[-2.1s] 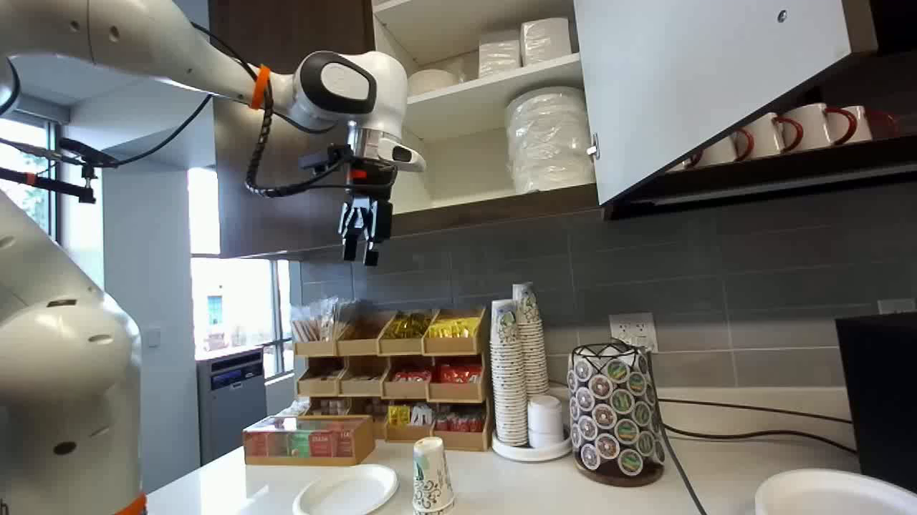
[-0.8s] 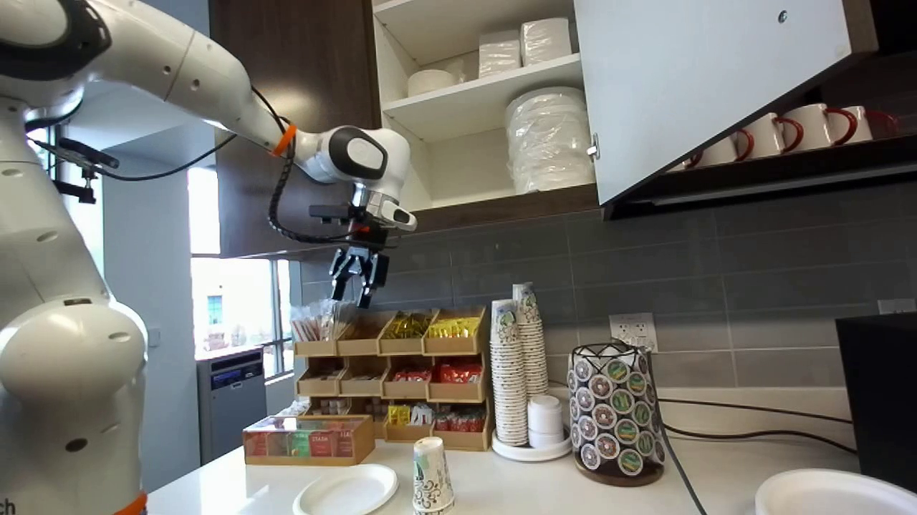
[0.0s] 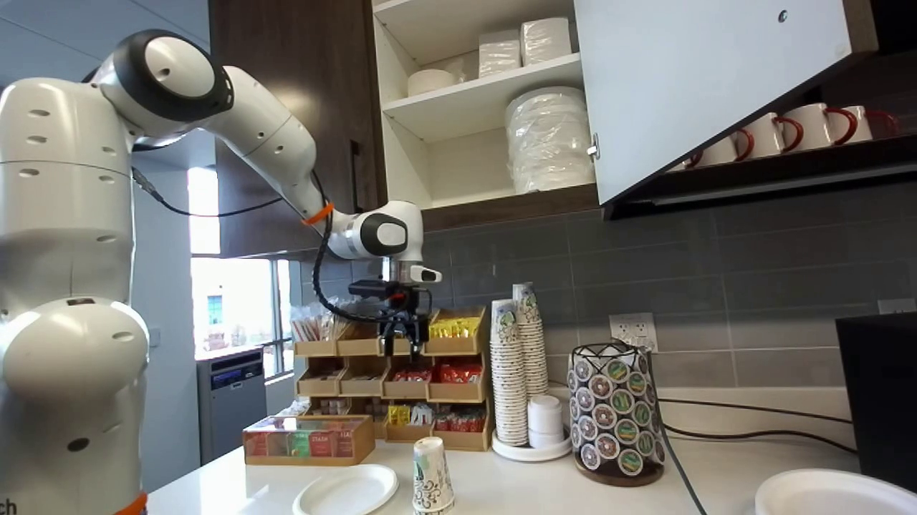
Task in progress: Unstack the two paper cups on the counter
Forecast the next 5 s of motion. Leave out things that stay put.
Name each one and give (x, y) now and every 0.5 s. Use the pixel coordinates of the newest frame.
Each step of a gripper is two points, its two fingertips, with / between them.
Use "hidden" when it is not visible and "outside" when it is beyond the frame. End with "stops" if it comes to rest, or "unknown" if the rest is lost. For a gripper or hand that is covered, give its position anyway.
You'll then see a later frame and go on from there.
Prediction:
gripper: (416, 362)/(391, 357) (434, 378)/(408, 376) (444, 417)/(416, 413) (437, 445)/(410, 438) (437, 454)/(411, 444) (442, 452)/(416, 442) (442, 453)/(416, 443) (442, 453)/(417, 443) (440, 452)/(422, 445) (441, 450)/(423, 443) (446, 436)/(429, 430)

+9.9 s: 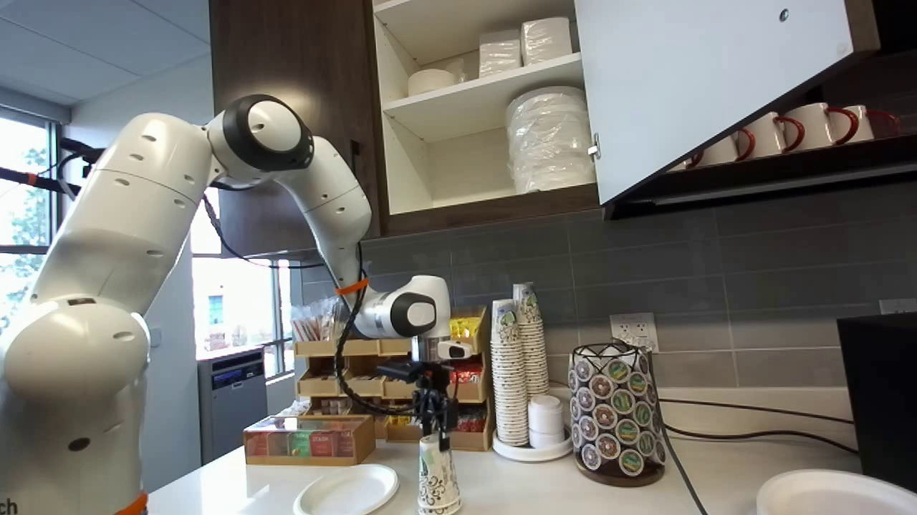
patterned paper cup: (437, 472) (438, 473) (438, 473) (440, 472) (440, 472) (440, 471) (440, 470) (441, 468) (441, 466) (450, 445) (453, 420)
patterned paper cup: (438, 479) (440, 481) (440, 481) (441, 481) (441, 481) (441, 481) (442, 481) (443, 481) (444, 481) (451, 480) (457, 479)
gripper: (445, 449)/(429, 442) (446, 449)/(430, 443) (447, 449)/(430, 443) (447, 448)/(430, 442) (447, 448)/(430, 442) (447, 447)/(431, 441) (447, 447)/(431, 441) (447, 447)/(431, 441) (449, 446)/(432, 440) (455, 424)/(438, 420) (459, 396)/(442, 395)

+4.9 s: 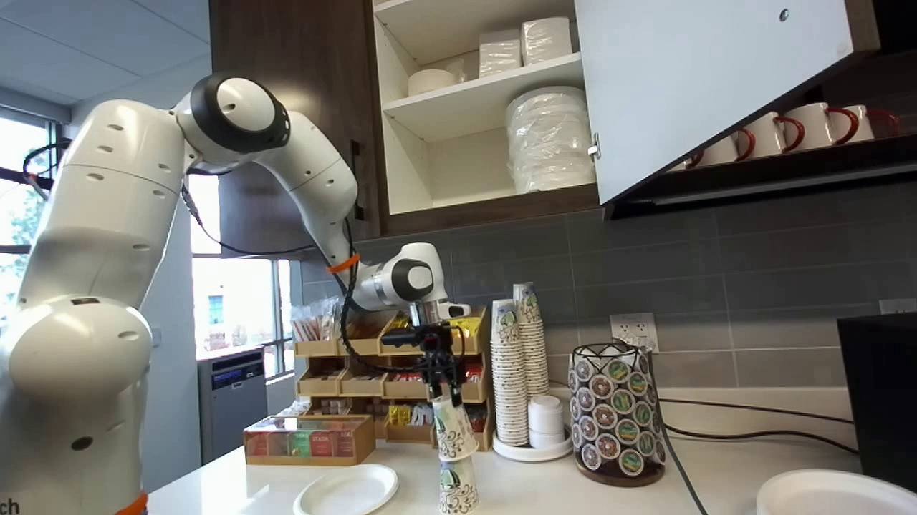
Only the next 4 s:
patterned paper cup: (454, 426) (450, 404) (437, 410) (427, 422) (431, 441) (434, 451) stops
gripper: (458, 404)/(441, 403) (454, 380)/(437, 381) (439, 379)/(422, 380) (434, 401)/(414, 401) (442, 419)/(421, 418) (446, 430)/(425, 428) (451, 420)/(422, 417) (442, 394)/(415, 389) (427, 389)/(409, 384)

